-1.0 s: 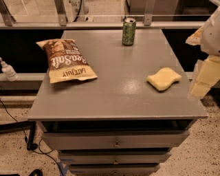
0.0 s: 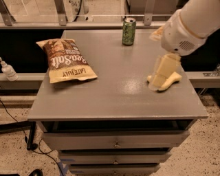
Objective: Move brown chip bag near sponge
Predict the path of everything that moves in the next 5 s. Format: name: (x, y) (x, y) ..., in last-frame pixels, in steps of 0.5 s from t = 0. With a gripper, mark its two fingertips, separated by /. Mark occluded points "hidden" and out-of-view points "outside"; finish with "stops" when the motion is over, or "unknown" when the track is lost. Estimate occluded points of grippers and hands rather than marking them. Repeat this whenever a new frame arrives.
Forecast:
brown chip bag: (66, 61) (66, 61) (66, 61) (66, 61) (66, 61) (65, 61) (63, 61) (64, 57) (71, 55) (82, 54) (87, 56)
robot gripper: (153, 88)/(151, 37) (121, 83)/(121, 37) (95, 84)/(98, 42) (80, 84)/(85, 45) (69, 83)/(77, 45) (65, 81)/(72, 51) (62, 78)/(68, 56) (66, 66)/(69, 54) (73, 53)/(73, 46) (86, 52)/(86, 44) (92, 53)/(92, 45)

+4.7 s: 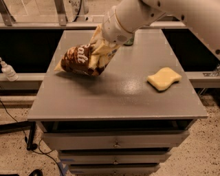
brown chip bag: (88, 56) (86, 56) (93, 52) (110, 43) (131, 38) (145, 38) (152, 39) (156, 41) (159, 42) (163, 48) (166, 53)
robot gripper: (93, 53)/(93, 45) (92, 53)/(91, 45) (99, 48)/(97, 40) (118, 39)/(115, 31) (139, 33)/(136, 25) (156, 31)/(152, 24) (164, 32)/(160, 25) (168, 34)/(164, 28) (172, 36)/(168, 30) (179, 42)/(170, 31) (191, 49)/(172, 19)

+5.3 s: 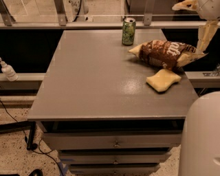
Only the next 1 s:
robot gripper: (199, 51)/(173, 8) (201, 42)/(179, 0) (215, 31)/(194, 0)

